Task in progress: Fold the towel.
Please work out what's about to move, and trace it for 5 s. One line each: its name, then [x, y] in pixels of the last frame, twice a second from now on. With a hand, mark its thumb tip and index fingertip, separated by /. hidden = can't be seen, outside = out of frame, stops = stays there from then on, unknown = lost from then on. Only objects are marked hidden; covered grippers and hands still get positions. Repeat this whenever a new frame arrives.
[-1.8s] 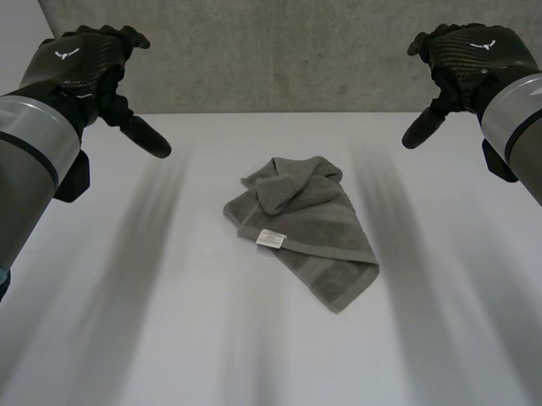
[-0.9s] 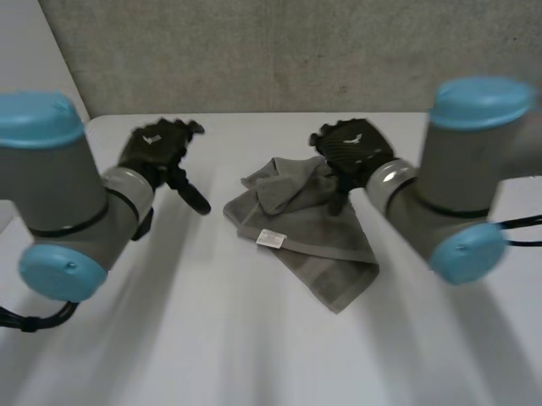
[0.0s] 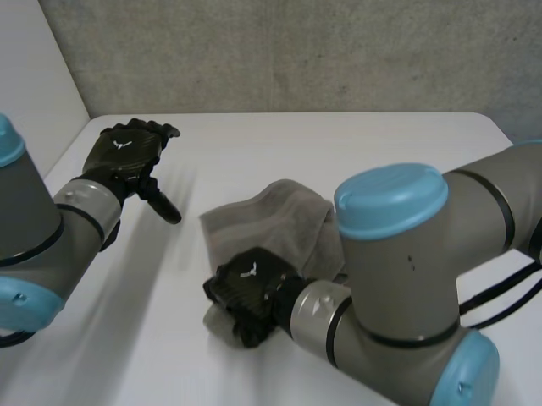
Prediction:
grey towel: [275, 254] [300, 261] [322, 270] [332, 283] [332, 283] [332, 283] [331, 279] [320, 268] [287, 244] [285, 241] [279, 234]
left robot hand: [177, 220]/[178, 134] [233, 273]/[249, 185] [284, 315]/[311, 230] [314, 323]/[333, 254] [319, 355]/[345, 271] [327, 359]/[353, 274] [317, 296]/[335, 242] [291, 230]/[299, 203] [223, 180]/[221, 163] [206, 177]/[203, 159] [204, 174]/[199, 155]
right robot hand: [247, 343]/[212, 296] [334, 304]/[302, 247] [406, 280]/[378, 212] [418, 314]/[399, 240] [424, 333]/[401, 271] [413, 320]/[393, 283] [398, 316]/[380, 257] [376, 316]/[358, 239] [347, 305]/[324, 239] [333, 294]/[315, 238] [317, 292]/[304, 236]

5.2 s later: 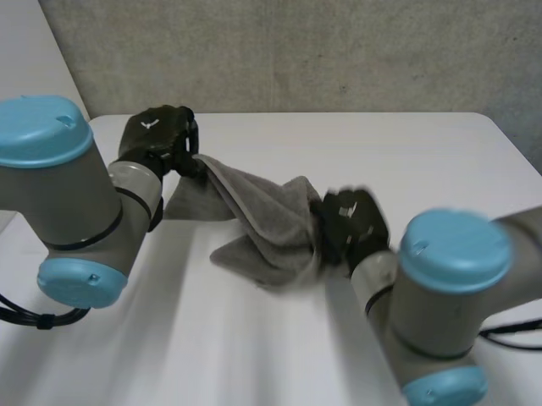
grey towel: [273, 227] [281, 199] [292, 250] [290, 250] [290, 250] [289, 249] [284, 181] [266, 116] [244, 180] [239, 196] [236, 196]
left robot hand: [200, 171]/[195, 151] [161, 132]/[164, 113] [193, 212]/[190, 196] [191, 209]/[189, 194] [188, 215]/[187, 198] [185, 219]/[182, 202] [179, 140]/[178, 123] [168, 64]/[166, 48] [160, 159]/[155, 142] [153, 190]/[148, 173] [137, 178]/[133, 159]
right robot hand: [326, 258]/[317, 216] [326, 125]/[298, 89] [361, 233]/[321, 178] [359, 247]/[353, 189] [346, 234]/[343, 180] [330, 233]/[330, 185] [343, 140]/[335, 119] [341, 72]/[317, 57] [316, 206]/[281, 168] [322, 257]/[299, 211] [319, 260]/[311, 217]

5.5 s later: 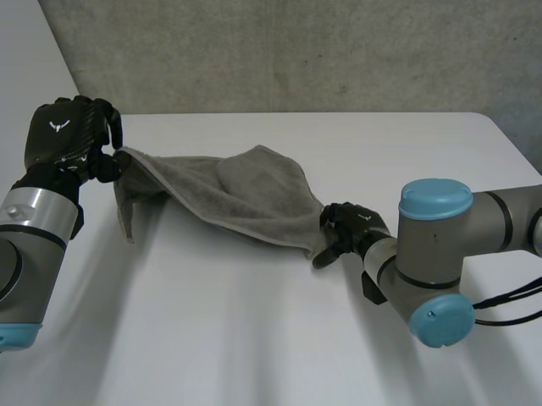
grey towel: [233, 196] [229, 193] [233, 191] [248, 194] [247, 198] [246, 203] [247, 204] [263, 206] [290, 207] [335, 171] [320, 193]
left robot hand: [121, 166]/[118, 145] [118, 162]/[116, 141] [119, 161]/[115, 140] [123, 165]/[119, 147] [127, 179]/[124, 161] [131, 193]/[129, 176] [133, 199]/[131, 182] [131, 219]/[131, 202] [144, 193]/[143, 157] [197, 119]/[181, 40] [289, 283]/[311, 199]
right robot hand: [317, 264]/[324, 223] [301, 246]/[307, 211] [318, 222]/[315, 201] [360, 200]/[355, 177] [363, 230]/[358, 198] [365, 260]/[361, 218] [365, 245]/[362, 214] [412, 220]/[394, 193] [428, 154]/[406, 128] [412, 87]/[397, 54] [401, 168]/[387, 140]

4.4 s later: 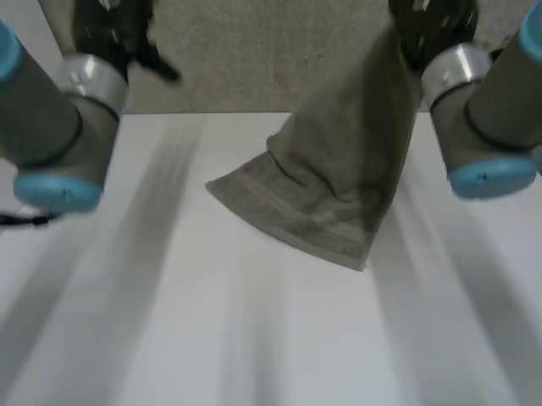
grey towel: [339, 165] [320, 193] [320, 193] [320, 193] [322, 196] [323, 198] [324, 200] [306, 214] [284, 230] [263, 246] [259, 246]
left robot hand: [178, 79]/[152, 2] [276, 281]/[296, 194] [343, 291]/[371, 220] [347, 286]/[371, 230] [299, 258]/[314, 202] [252, 230]/[258, 173] [219, 239]/[220, 180] [197, 245]/[198, 183] [178, 247]/[178, 183] [159, 250]/[158, 183] [172, 270]/[176, 205]
right robot hand: [415, 68]/[400, 34] [400, 165]/[385, 137] [405, 182]/[391, 154] [401, 189]/[389, 162] [393, 210]/[371, 168] [385, 231]/[353, 174] [343, 236]/[318, 201] [305, 245]/[280, 209] [269, 257]/[243, 212] [234, 268]/[206, 214] [253, 280]/[226, 228]

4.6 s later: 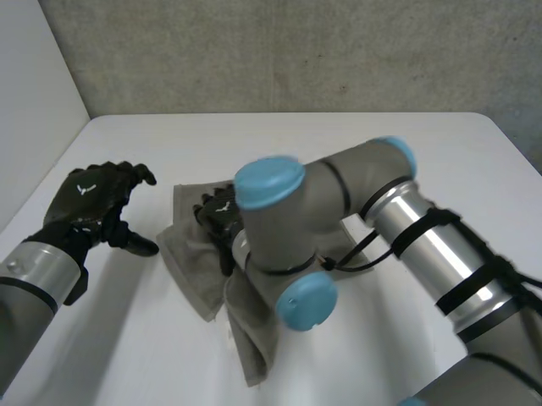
grey towel: [258, 250] [259, 245] [260, 240] [264, 235] [282, 232] [293, 230] [296, 228] [304, 219] [310, 221] [316, 224] [319, 222]
left robot hand: [155, 250]/[154, 183] [177, 275]/[181, 211] [199, 300]/[208, 239] [210, 311]/[222, 260] [211, 310]/[221, 263] [211, 303]/[220, 263] [204, 269]/[211, 247] [181, 239]/[183, 218] [173, 234]/[175, 214] [166, 229]/[167, 211] [166, 226]/[167, 208]
right robot hand: [227, 271]/[199, 215] [260, 282]/[233, 231] [292, 293]/[267, 247] [346, 266]/[328, 231] [395, 245]/[381, 214] [425, 233]/[412, 203] [427, 232]/[415, 202] [448, 226]/[436, 197] [467, 249]/[457, 208] [487, 272]/[478, 219] [488, 270]/[481, 218]

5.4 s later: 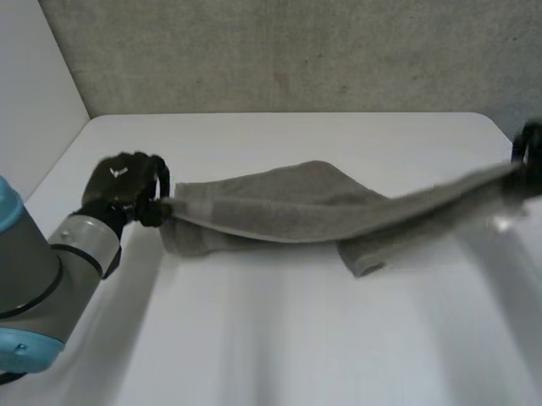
grey towel: [326, 213] [307, 212] [293, 202] [280, 191] [281, 195] [300, 210] [303, 205] [301, 200] [301, 201] [301, 201] [308, 205]
left robot hand: [164, 213]/[165, 196] [170, 184]/[171, 168] [155, 183]/[155, 167] [137, 186]/[137, 171] [109, 200]/[111, 185] [123, 203]/[126, 188] [153, 178]/[155, 164] [175, 187]/[169, 126] [158, 202]/[151, 134] [161, 230]/[150, 151] [157, 231]/[145, 152]
right robot hand: [518, 188]/[517, 161] [464, 167]/[449, 134] [447, 174]/[428, 140] [436, 184]/[413, 151] [471, 204]/[437, 168] [481, 201]/[447, 171] [437, 177]/[420, 154] [423, 180]/[407, 142] [433, 199]/[416, 144] [440, 245]/[427, 204] [376, 230]/[358, 187]

